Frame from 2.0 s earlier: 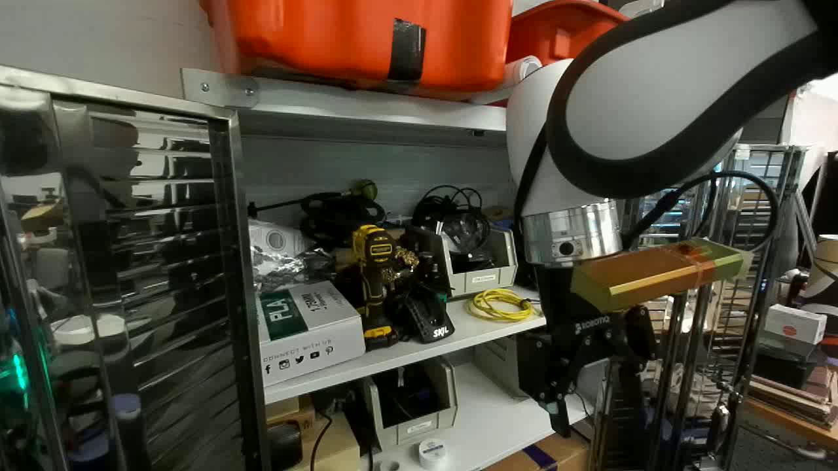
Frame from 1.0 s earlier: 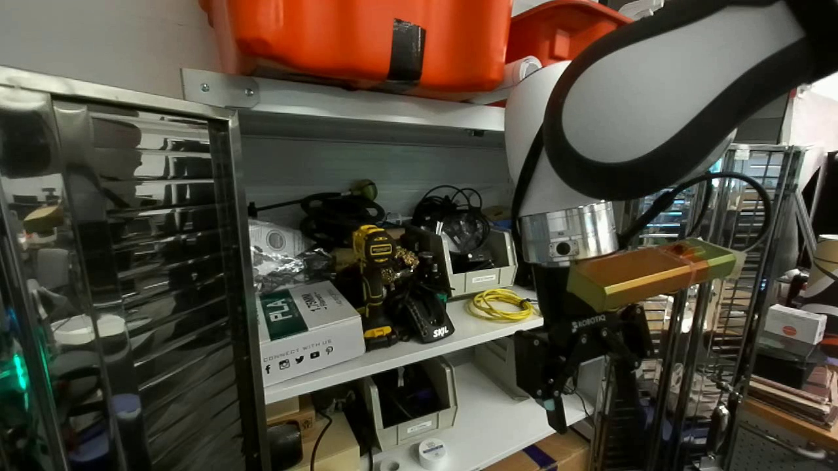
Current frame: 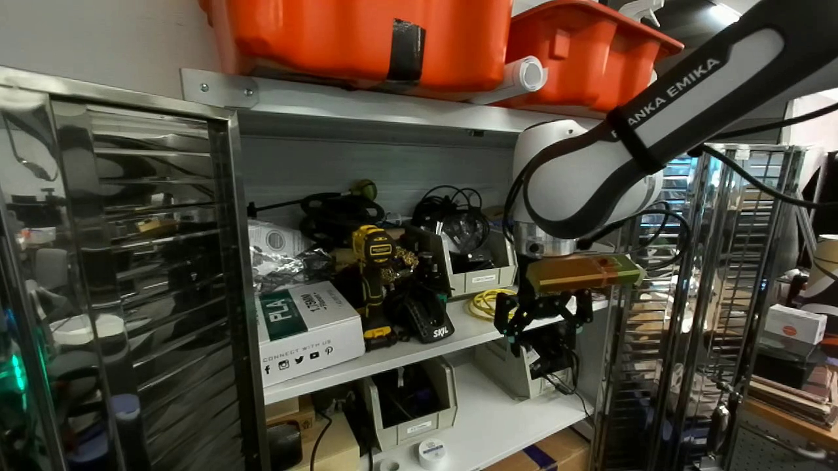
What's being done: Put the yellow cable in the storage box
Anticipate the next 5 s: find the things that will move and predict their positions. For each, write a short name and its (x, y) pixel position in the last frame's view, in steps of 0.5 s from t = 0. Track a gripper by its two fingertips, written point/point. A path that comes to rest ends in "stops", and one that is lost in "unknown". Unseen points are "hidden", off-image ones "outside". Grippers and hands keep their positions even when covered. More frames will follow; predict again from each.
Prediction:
gripper: (568, 346)/(518, 353) (573, 332)/(526, 330) (558, 322)/(516, 310) (545, 319)/(509, 301) (524, 312)/(492, 291) (515, 318)/(482, 298) (525, 300)/(491, 282) (525, 306)/(490, 290) (530, 317)/(492, 303) (538, 325)/(500, 312) (541, 329)/(503, 317)

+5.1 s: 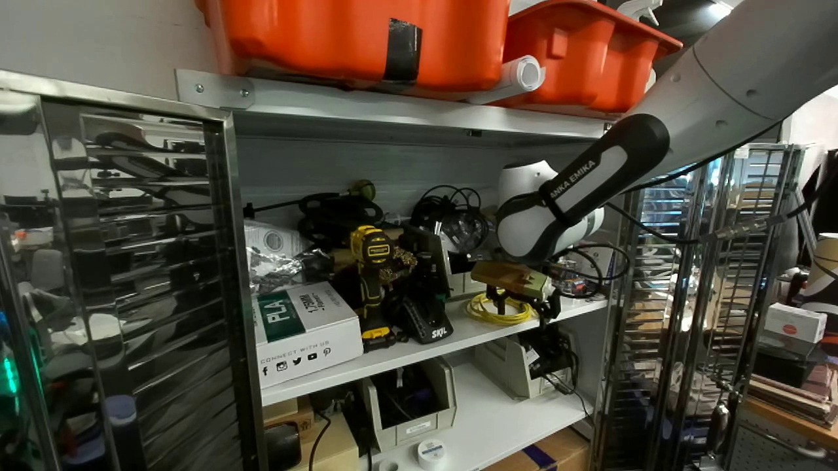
coiled yellow cable: (501, 307) (501, 308) (499, 309) (497, 310) (503, 310) (502, 293) (490, 262) (485, 242) (479, 237) (462, 237) (456, 237)
gripper: (542, 329)/(504, 317) (536, 327)/(507, 317) (524, 323)/(516, 321) (523, 323)/(519, 321) (535, 316)/(530, 315) (538, 287)/(533, 287) (522, 258)/(518, 258) (520, 242)/(516, 241) (506, 236)/(504, 235) (482, 244)/(481, 243) (476, 244)/(474, 242)

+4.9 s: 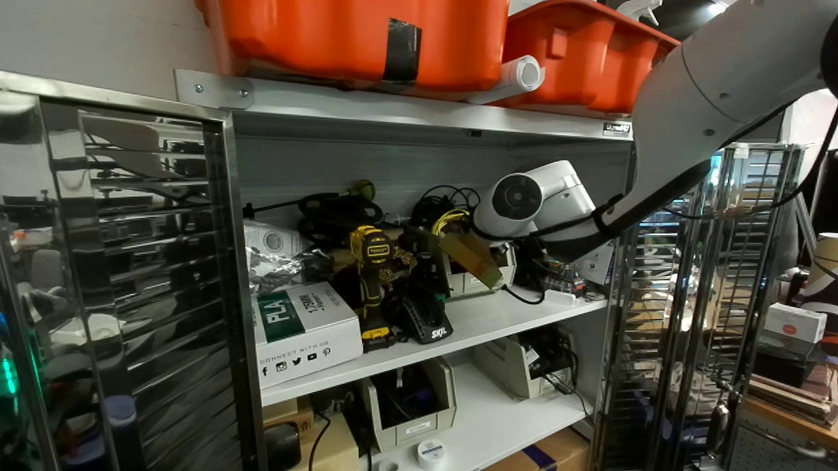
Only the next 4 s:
gripper: (477, 244)/(475, 242) (477, 248)/(471, 245) (484, 246)/(460, 234) (494, 247)/(461, 233) (497, 265)/(461, 251) (516, 310)/(476, 296) (507, 392)/(460, 375) (510, 355)/(460, 339) (531, 316)/(478, 305)

